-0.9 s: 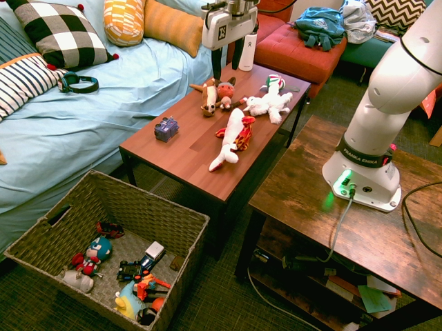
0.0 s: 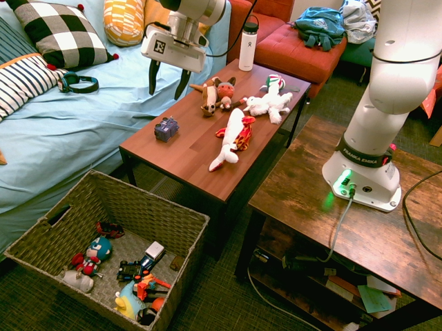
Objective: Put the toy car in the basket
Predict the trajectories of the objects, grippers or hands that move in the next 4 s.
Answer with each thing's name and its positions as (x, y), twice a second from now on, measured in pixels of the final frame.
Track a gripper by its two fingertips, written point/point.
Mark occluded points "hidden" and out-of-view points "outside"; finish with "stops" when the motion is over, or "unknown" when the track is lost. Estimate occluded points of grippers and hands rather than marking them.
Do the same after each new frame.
dark purple toy car: (166, 129) (166, 129) (166, 129) (165, 129) (164, 129) (163, 129) (155, 125) (120, 150) (113, 174)
gripper: (244, 217)/(228, 213) (234, 233)/(218, 228) (239, 240)/(224, 234) (237, 236)/(222, 229) (235, 236)/(220, 229) (235, 235)/(224, 232) (228, 230)/(218, 229) (203, 248)/(192, 252) (192, 265)/(181, 270)

